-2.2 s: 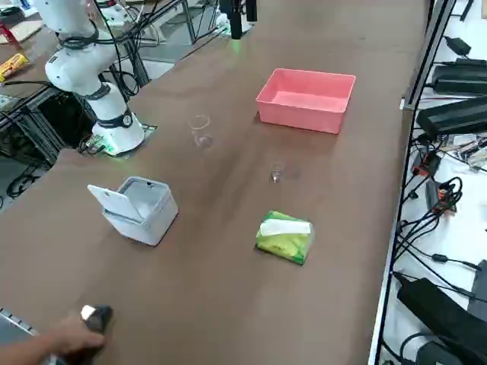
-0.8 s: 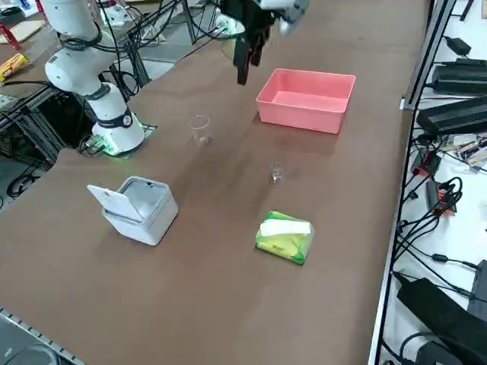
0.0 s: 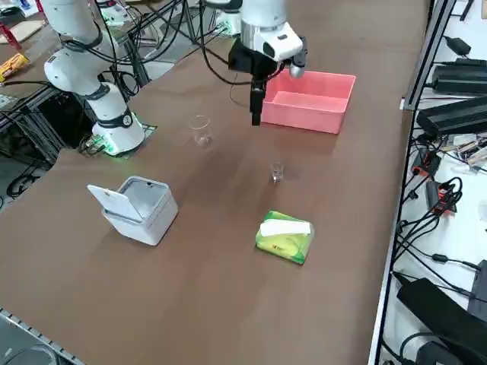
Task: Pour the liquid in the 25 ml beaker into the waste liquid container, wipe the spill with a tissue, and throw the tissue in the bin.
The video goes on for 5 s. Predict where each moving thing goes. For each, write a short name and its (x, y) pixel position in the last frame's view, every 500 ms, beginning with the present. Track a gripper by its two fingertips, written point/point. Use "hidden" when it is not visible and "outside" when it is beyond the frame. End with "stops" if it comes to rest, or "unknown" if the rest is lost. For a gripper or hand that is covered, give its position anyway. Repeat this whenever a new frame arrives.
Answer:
gripper: (256, 125)/(260, 104) (263, 151)/(257, 127) (267, 154)/(251, 133) (268, 151)/(248, 133) (266, 157)/(243, 141) (272, 170)/(247, 157) (275, 173)/(250, 162) (278, 179)/(254, 169) (283, 182)/(258, 173) (288, 180)/(263, 171) (288, 180)/(263, 171)

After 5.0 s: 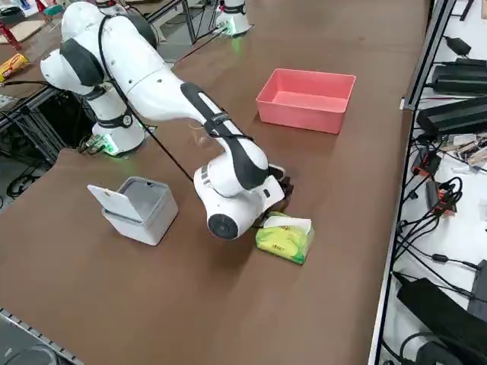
gripper: (288, 180)/(263, 171) (288, 180)/(263, 172) (289, 180)/(264, 171) (290, 178)/(266, 170) (292, 176)/(267, 168) (292, 175)/(268, 168) (288, 173)/(273, 168) (288, 172)/(275, 169) (290, 172)/(277, 168) (297, 164)/(284, 161) (303, 153)/(289, 151)

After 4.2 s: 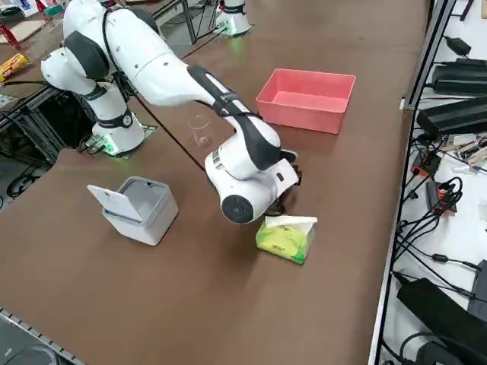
small glass beaker: hidden hidden hidden hidden hidden hidden (321, 87) (320, 86) (316, 88) (311, 92) (308, 89)
gripper: (294, 168)/(281, 165) (300, 158)/(287, 156) (305, 147)/(291, 145) (311, 131)/(296, 129) (320, 112)/(306, 110) (329, 96)/(316, 94) (329, 90)/(316, 88) (328, 90)/(315, 87) (324, 95)/(311, 92) (319, 99)/(306, 96) (316, 95)/(303, 92)

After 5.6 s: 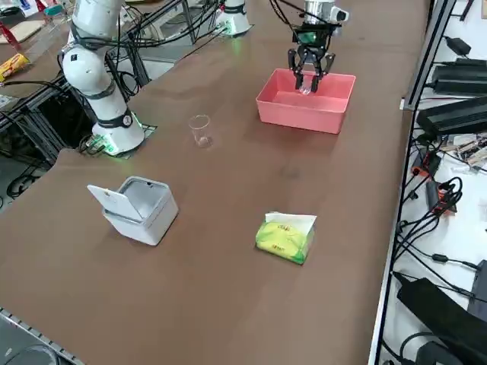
small glass beaker: (306, 84) (308, 80) (309, 77) (311, 73) (309, 71) (306, 69) (305, 70) (303, 72) (304, 73) (307, 75) (310, 77)
gripper: (313, 92)/(300, 90) (312, 96)/(299, 94) (318, 87)/(304, 86) (319, 81)/(306, 80) (315, 81)/(302, 80) (313, 79)/(299, 79) (311, 79)/(298, 79) (310, 81)/(297, 81) (311, 81)/(298, 81) (314, 84)/(301, 82) (316, 86)/(305, 80)

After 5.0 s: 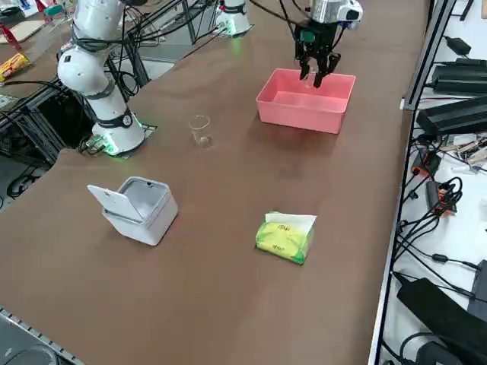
small glass beaker: (310, 77) hidden hidden hidden hidden hidden hidden hidden hidden hidden (264, 171)
gripper: (316, 86)/(305, 80) (325, 82)/(314, 73) (322, 94)/(310, 86) (308, 117)/(295, 111) (294, 138)/(281, 134) (285, 150)/(272, 147) (279, 162)/(266, 159) (274, 169)/(262, 165) (275, 172)/(258, 167) (278, 174)/(254, 166) (274, 180)/(250, 172)

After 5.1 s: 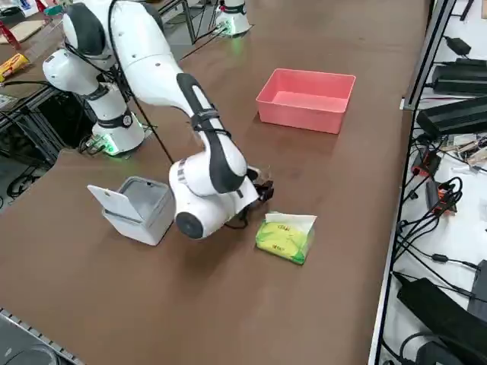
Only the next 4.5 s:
gripper: (270, 184)/(246, 175) (258, 192)/(233, 182) (258, 189)/(233, 173) (271, 202)/(250, 180) (280, 215)/(267, 188) (277, 221)/(275, 191) (270, 229)/(275, 200) (273, 230)/(276, 209) (275, 222)/(276, 220) (275, 221)/(275, 221)

